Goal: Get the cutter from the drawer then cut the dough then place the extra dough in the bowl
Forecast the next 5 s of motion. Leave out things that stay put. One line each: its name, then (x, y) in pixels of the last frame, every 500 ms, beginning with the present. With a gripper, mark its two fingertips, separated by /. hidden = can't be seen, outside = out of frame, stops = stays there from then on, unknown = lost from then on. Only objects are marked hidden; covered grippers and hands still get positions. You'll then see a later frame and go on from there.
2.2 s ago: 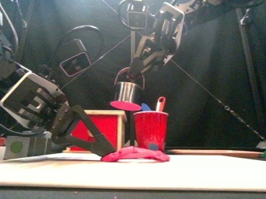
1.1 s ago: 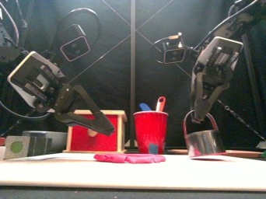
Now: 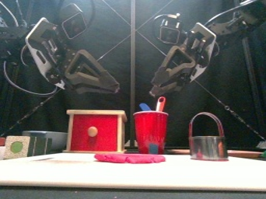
robot's left gripper: (111, 80)/(109, 71) (114, 82)/(114, 64) (114, 98)/(117, 80) (113, 113)/(109, 93) (115, 128)/(118, 120) (117, 134)/(127, 125) (116, 142)/(127, 134) (115, 143)/(125, 135) (114, 145)/(123, 139) (107, 150)/(113, 148) (107, 150)/(112, 148)
robot's right gripper: (157, 76)/(154, 91) (161, 79)/(158, 92) (162, 80)/(159, 93) (166, 85)/(162, 98) (175, 96)/(171, 107) (177, 99)/(174, 110) (179, 100)/(175, 111) (179, 101)/(176, 112) (180, 101)/(176, 112) (182, 93)/(179, 105) (186, 85)/(183, 98)

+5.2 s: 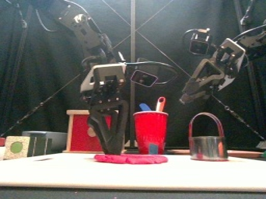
pink dough ring: (131, 159) (129, 158) (124, 149) (115, 126) (91, 108) (67, 95) (53, 100) (52, 116) (52, 127) (52, 133) hidden
robot's left gripper: (107, 150)/(112, 149) (107, 150)/(111, 149) (114, 123)/(116, 119) (115, 94)/(117, 89) (95, 76)/(97, 74) (66, 70)/(68, 68) (54, 78)/(57, 77) (53, 95)/(57, 94) (54, 106)/(57, 105) (52, 111)/(59, 107) (54, 104)/(62, 99)
robot's right gripper: (187, 85)/(183, 98) (187, 86)/(183, 99) (187, 87)/(184, 99) (187, 87)/(184, 100) (187, 87)/(184, 100) (186, 89)/(184, 101) (184, 93)/(182, 105) (184, 97)/(183, 109) (184, 104)/(184, 115) stops

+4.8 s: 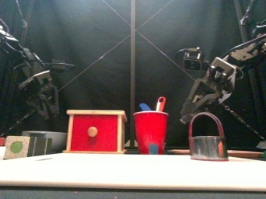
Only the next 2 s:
robot's left gripper: (50, 110)/(57, 106) (67, 91)/(71, 81) (75, 70)/(68, 59) (70, 55)/(56, 42) (69, 56)/(55, 45)
robot's right gripper: (184, 106)/(184, 117) (176, 87)/(175, 99) (174, 60)/(170, 74) (190, 44)/(180, 58) (190, 46)/(181, 60)

